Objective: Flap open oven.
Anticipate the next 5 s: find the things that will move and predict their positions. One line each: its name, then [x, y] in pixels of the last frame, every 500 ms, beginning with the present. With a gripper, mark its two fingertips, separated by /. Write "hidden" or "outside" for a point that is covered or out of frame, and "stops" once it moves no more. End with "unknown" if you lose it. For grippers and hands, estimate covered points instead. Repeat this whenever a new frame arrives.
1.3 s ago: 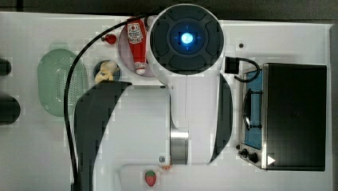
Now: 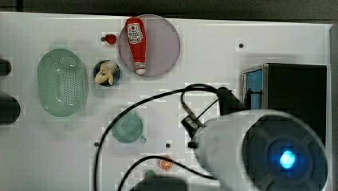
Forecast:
blue oven door with black handle: [253, 109] [253, 109] [253, 109] [253, 109] [253, 109] [253, 109] [247, 108] [235, 108] [226, 107] stops
gripper: [205, 147]/[197, 137] [234, 134]/[225, 127] [267, 118]/[257, 115] [274, 113]/[265, 112] [263, 114]/[254, 114] [262, 112]/[253, 112] [254, 107]/[245, 108] [227, 105]/[220, 106] [205, 112]/[200, 113] [203, 110]/[199, 111] [201, 106]/[196, 105]

